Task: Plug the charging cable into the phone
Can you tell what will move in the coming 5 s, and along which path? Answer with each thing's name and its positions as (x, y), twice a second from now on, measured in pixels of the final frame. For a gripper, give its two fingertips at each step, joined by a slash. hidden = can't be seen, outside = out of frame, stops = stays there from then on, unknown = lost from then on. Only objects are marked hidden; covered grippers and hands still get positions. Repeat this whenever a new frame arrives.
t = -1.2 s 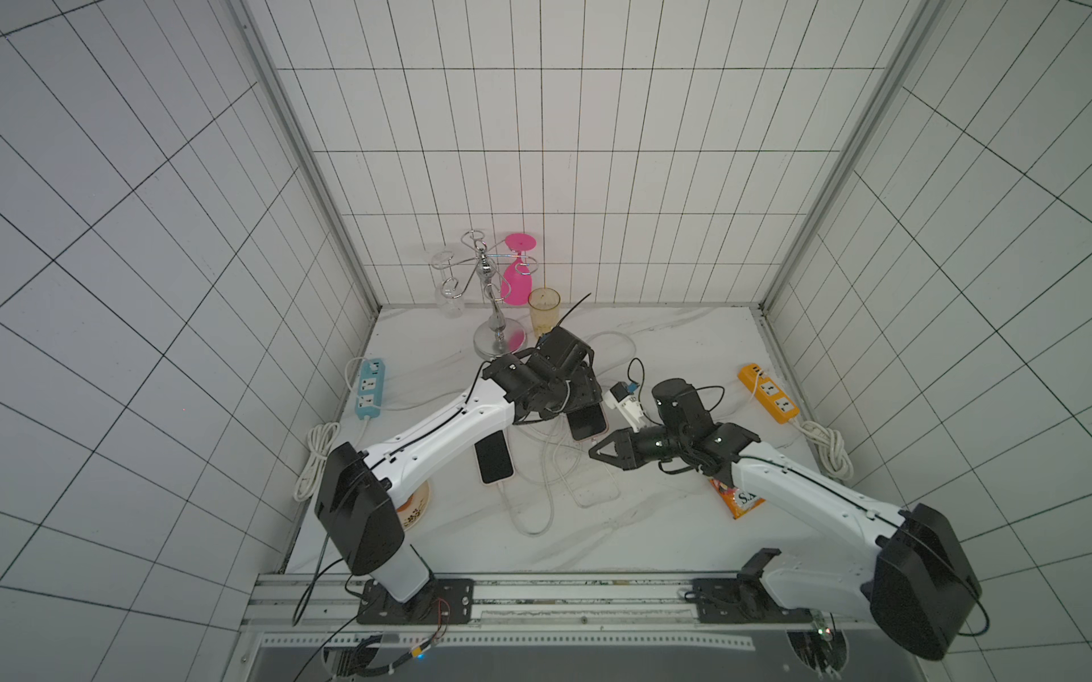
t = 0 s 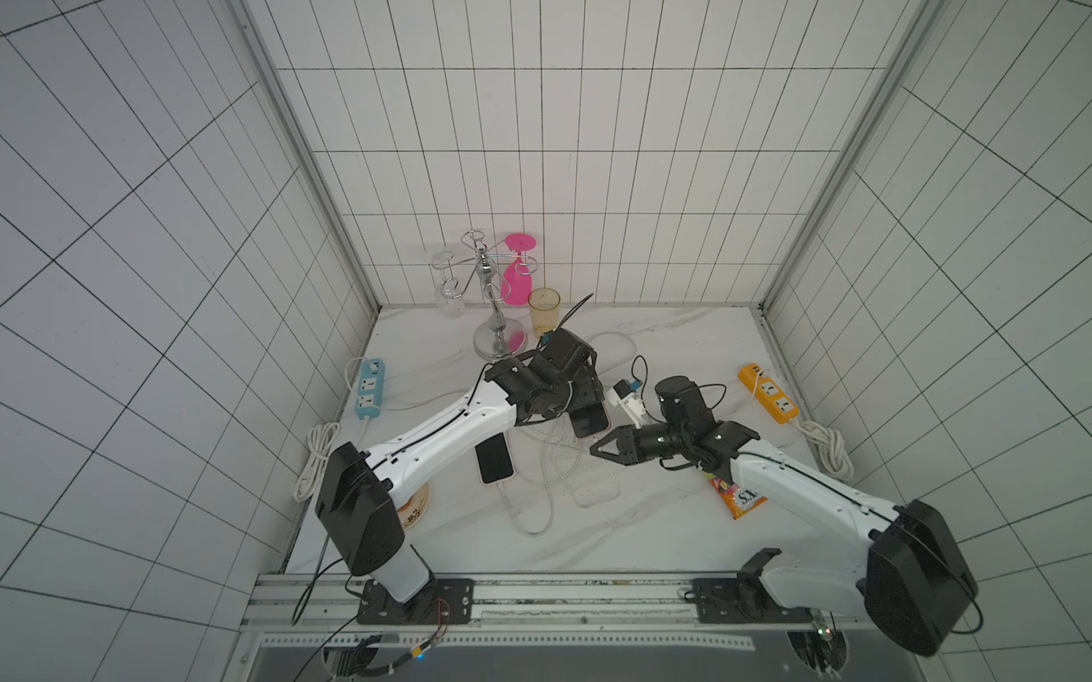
robot's left gripper: (568, 400)/(600, 389) (570, 400)/(602, 388) (573, 399)/(605, 387) (575, 399)/(607, 385) (576, 399)/(607, 386) (574, 402)/(606, 388) (558, 412)/(588, 397) (563, 428)/(592, 418) (554, 423)/(593, 413) (430, 395)/(477, 380) (395, 414)/(438, 397)
robot's right gripper: (590, 450)/(591, 450) (593, 448)/(594, 448) (599, 444)/(600, 444) (601, 440)/(602, 440) (602, 441)/(603, 440) (603, 441)/(604, 441) (608, 431)/(618, 425) (627, 433)/(641, 430) (632, 427)/(653, 426) (680, 393)/(714, 397) (717, 408)/(759, 416)

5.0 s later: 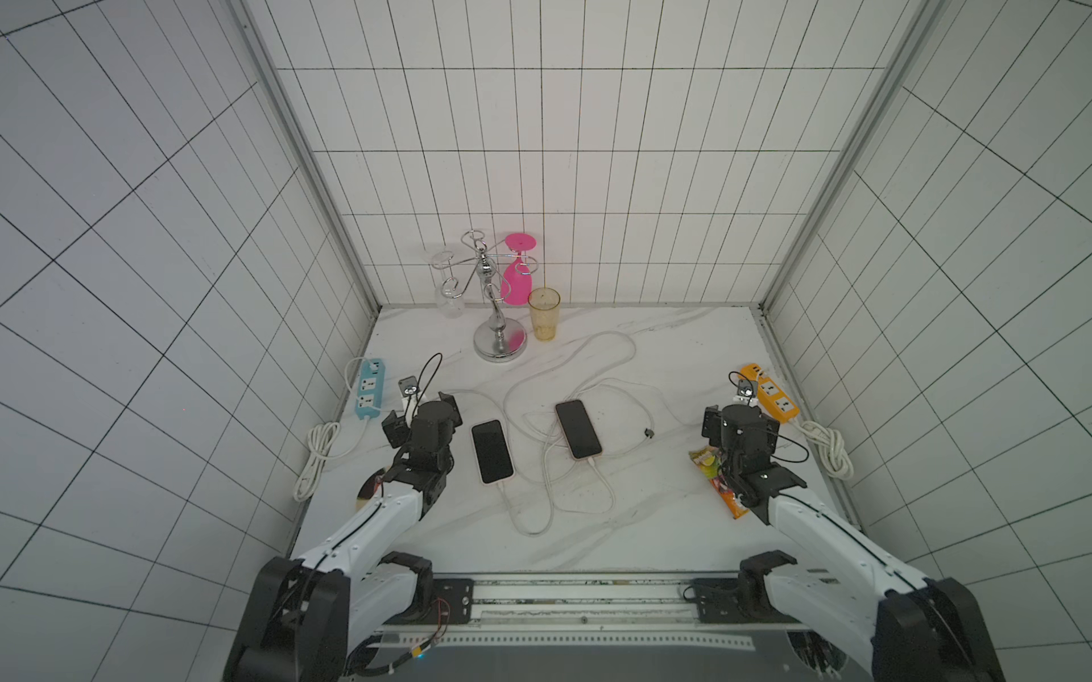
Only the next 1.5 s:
robot's left gripper: (395, 414)/(438, 397) (407, 394)/(446, 384) stops
robot's right gripper: (717, 408)/(759, 416) (734, 399)/(772, 411) (727, 385)/(768, 396) (725, 388)/(767, 399)

